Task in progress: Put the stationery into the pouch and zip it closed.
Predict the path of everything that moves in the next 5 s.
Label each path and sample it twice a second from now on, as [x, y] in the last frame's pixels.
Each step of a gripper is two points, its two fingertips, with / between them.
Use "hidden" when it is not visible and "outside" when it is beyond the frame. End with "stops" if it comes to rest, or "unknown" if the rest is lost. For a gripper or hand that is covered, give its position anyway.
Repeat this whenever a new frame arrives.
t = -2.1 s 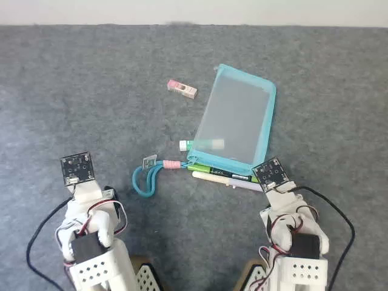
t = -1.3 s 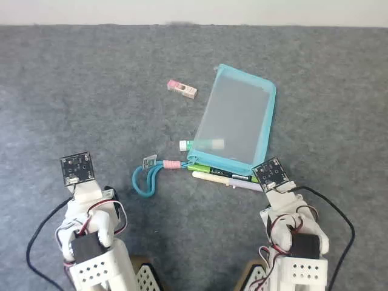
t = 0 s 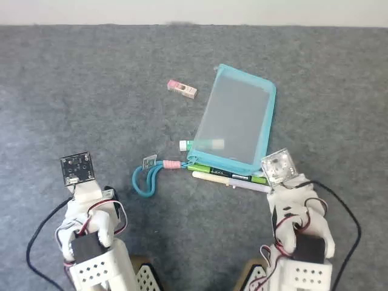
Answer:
blue mesh zipper pouch: [235, 121] [235, 121] [236, 121] [237, 121] [234, 121] [238, 120] [238, 120] [239, 118] [245, 116] stops
right gripper: [274, 205]/[279, 202] [242, 192]/[254, 189] [211, 178]/[228, 176] [179, 165]/[203, 162] [196, 168]/[212, 166] [194, 167]/[212, 165] [179, 168]/[201, 168] [183, 163]/[200, 169] [191, 158]/[204, 164] stops

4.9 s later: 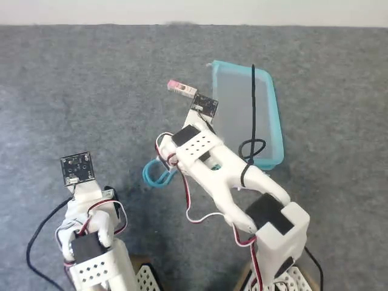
blue mesh zipper pouch: [246, 115] [249, 112] [250, 114] [250, 113] [251, 112] stops
right gripper: [189, 159]/[203, 165] [201, 152]/[211, 159] [197, 157]/[213, 161] [202, 153]/[219, 161] [203, 153]/[220, 162] [205, 154]/[221, 162] [210, 152]/[225, 158] [205, 156]/[221, 158] [202, 157]/[219, 159] [203, 157]/[219, 161] [205, 156]/[220, 162]

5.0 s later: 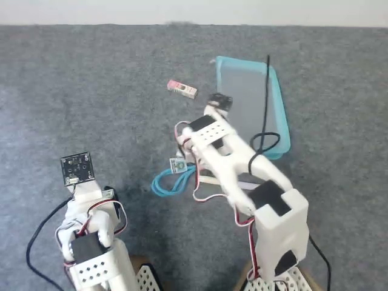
blue mesh zipper pouch: [252, 110] [251, 108] [247, 101] [233, 124] [223, 127] [218, 130] [216, 131] [218, 135] [218, 138] stops
cream and lavender pen: [235, 184] [237, 186] [243, 196] [246, 207] stops
left gripper: [104, 189]/[108, 187] [104, 189]/[108, 187] [104, 189]/[108, 187] [104, 189]/[108, 187] [124, 184]/[130, 183] [81, 148]/[98, 143] [86, 118]/[127, 133] [102, 129]/[156, 149] [121, 135]/[173, 159] [122, 135]/[174, 159] [127, 135]/[175, 160]
right gripper: [205, 156]/[220, 162] [213, 157]/[222, 159] [217, 153]/[221, 150] [215, 167]/[219, 164] [200, 172]/[204, 168] [192, 174]/[196, 170] [187, 172]/[191, 169] [179, 171]/[183, 167] [179, 171]/[182, 167] [179, 171]/[183, 168] [180, 174]/[183, 170]

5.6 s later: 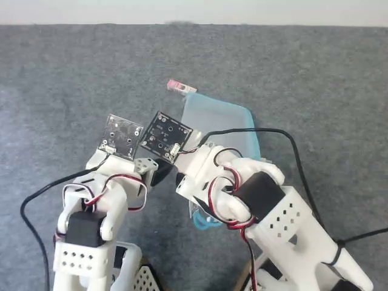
blue mesh zipper pouch: [216, 138] [209, 137] [205, 132] [208, 120] [208, 122] [197, 125] [198, 127] [216, 145] [224, 150] [229, 153] [233, 155]
pink eraser: [182, 89] [182, 88] [182, 85] [181, 79] stops
left gripper: [132, 136]/[176, 160] [152, 150]/[165, 157] [144, 144]/[150, 145] [132, 132]/[147, 137] [131, 131]/[166, 148] [126, 132]/[173, 157] [117, 128]/[165, 145] [110, 126]/[158, 143] [122, 129]/[165, 148] [138, 133]/[175, 155] [154, 137]/[181, 157]
right gripper: [181, 177]/[184, 173] [183, 181]/[186, 177] [204, 174]/[208, 171] [231, 162]/[235, 158] [218, 155]/[222, 152] [199, 151]/[203, 147] [197, 153]/[200, 149] [194, 169]/[198, 166] [194, 176]/[198, 170] [194, 179]/[199, 172] [196, 185]/[206, 171]

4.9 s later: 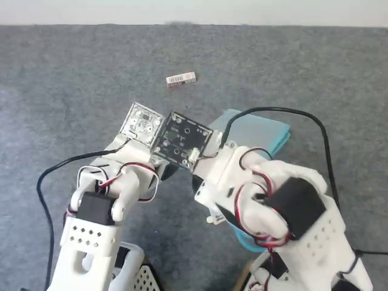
blue mesh zipper pouch: [233, 155] [229, 158] [227, 155] [227, 155] [227, 155] [228, 155] [232, 156] [239, 154] [250, 152] [255, 149] [255, 149]
left gripper: [152, 136]/[184, 161] [166, 139]/[172, 142] [143, 130]/[149, 132] [127, 142]/[133, 144] [29, 136]/[35, 133] [28, 135]/[33, 132] [28, 134]/[33, 131] [30, 133]/[37, 130] [63, 126]/[81, 127] [142, 118]/[175, 132] [181, 121]/[211, 144]
right gripper: [194, 182]/[200, 173] [203, 195]/[227, 164] [206, 194]/[229, 165] [182, 200]/[197, 176] [166, 200]/[181, 181] [166, 198]/[178, 181] [169, 193]/[177, 184] [177, 182]/[181, 178] [205, 170]/[209, 167] [239, 165]/[242, 161] [233, 165]/[236, 161]

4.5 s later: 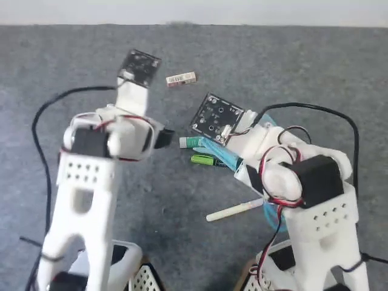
blue mesh zipper pouch: [255, 149] [255, 149] [255, 145] [255, 145] [252, 144] [220, 125] [206, 115] [143, 90] [142, 92] stops
pink eraser: [181, 79] [181, 79] [181, 79] [181, 79] [181, 79] [181, 79] [181, 79] [161, 58] stops
left gripper: [142, 118]/[175, 132] [181, 121]/[211, 144] [189, 124]/[215, 142] [202, 132]/[211, 139] [205, 135]/[209, 139] [167, 108]/[172, 110] [156, 101]/[161, 102] [108, 105]/[113, 107] [109, 112]/[115, 113] stops
right gripper: [239, 165]/[242, 161] [233, 165]/[236, 161] [232, 166]/[235, 162] [232, 167]/[235, 163] [233, 170]/[236, 167] [238, 164]/[242, 160] [249, 162]/[264, 144] [221, 185]/[253, 142] [241, 170]/[270, 138] [243, 206]/[247, 177] [242, 212]/[242, 188]

